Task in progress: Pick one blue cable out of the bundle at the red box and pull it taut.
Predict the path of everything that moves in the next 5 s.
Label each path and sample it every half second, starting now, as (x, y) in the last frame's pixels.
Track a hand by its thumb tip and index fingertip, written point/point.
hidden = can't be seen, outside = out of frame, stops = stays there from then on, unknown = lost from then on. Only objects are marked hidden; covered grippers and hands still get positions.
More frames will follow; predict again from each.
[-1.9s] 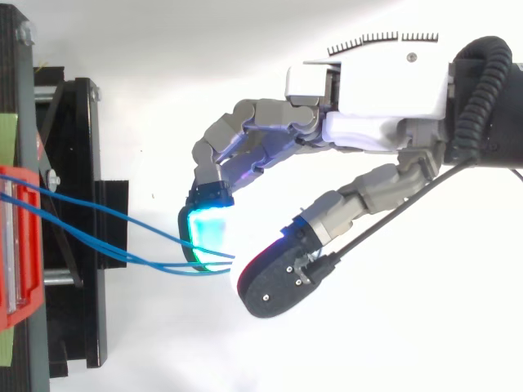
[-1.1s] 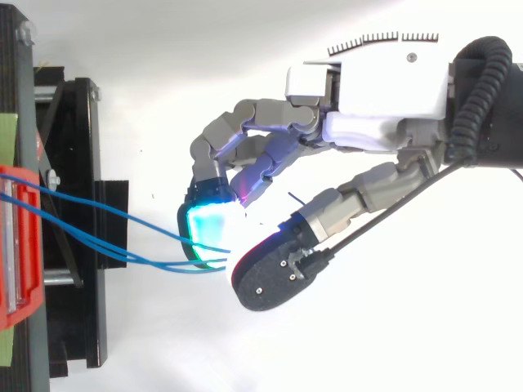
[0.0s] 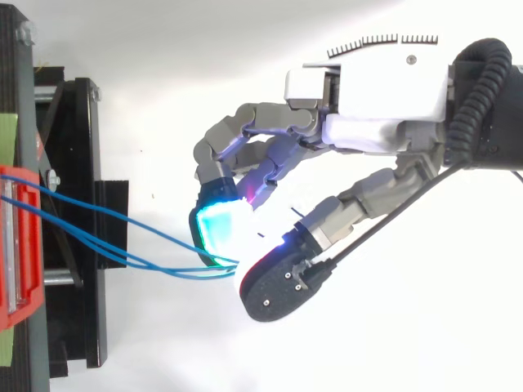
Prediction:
blue cable: (173, 240) (177, 249) (177, 251) (170, 248) (164, 256) (169, 264) (178, 266) stops
blue cable: (152, 266) (154, 269) (154, 271) (147, 268) (139, 270) (144, 272) (155, 270) (162, 270) stops
blue cable: (155, 269) (152, 274) (152, 276) (143, 270) (134, 273) (140, 276) (154, 273) (162, 272) stops
robot hand: (242, 292)/(224, 263) (244, 295)/(224, 265) (244, 295)/(224, 267) (227, 286)/(206, 258) (207, 290)/(182, 258) (198, 295)/(174, 263) (193, 292)/(173, 263) (188, 287)/(173, 264) (183, 278)/(174, 265) (186, 272)/(176, 266) (189, 278)/(177, 267)

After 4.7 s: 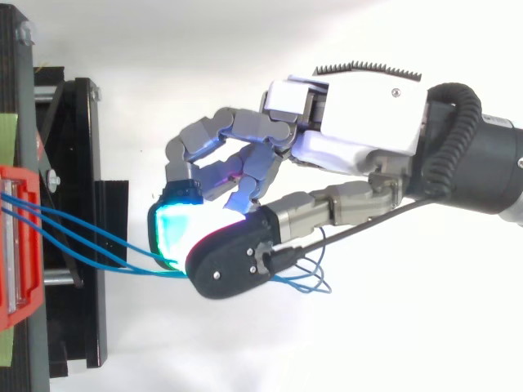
blue cable: (183, 264) (180, 267) (177, 271) (194, 265) (204, 261) (203, 260) (205, 259) (211, 259) (210, 259) (201, 263) (197, 265)
blue cable: (163, 274) (160, 275) (157, 276) (170, 267) (153, 266) (113, 272) (111, 271) (110, 275) (106, 276) (104, 273) (102, 269)
blue cable: (163, 275) (160, 277) (157, 278) (169, 276) (154, 281) (120, 289) (120, 288) (119, 293) (115, 300) stops
robot hand: (187, 269)/(177, 266) (190, 283)/(178, 267) (194, 296)/(179, 269) (185, 285)/(173, 267) (180, 279)/(168, 266) (184, 286)/(166, 268) (189, 299)/(166, 269) (188, 301)/(167, 270) (182, 295)/(170, 272) (183, 296)/(174, 274) (189, 296)/(181, 275)

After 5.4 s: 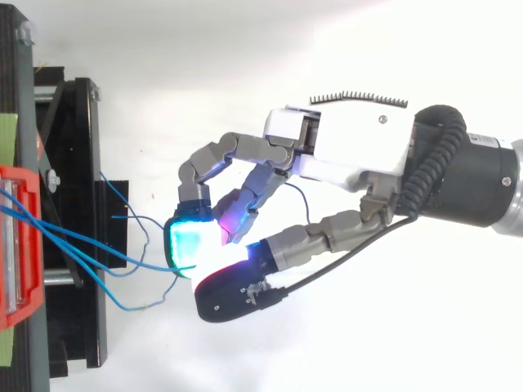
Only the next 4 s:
blue cable: (198, 266) (201, 269) (211, 222) stops
blue cable: (101, 265) (100, 269) (96, 265) (98, 255) stops
blue cable: (114, 299) (116, 307) (119, 290) (124, 278) stops
robot hand: (197, 295)/(190, 275) (211, 301)/(198, 276) (260, 247)/(253, 223) (264, 243)/(260, 216) stops

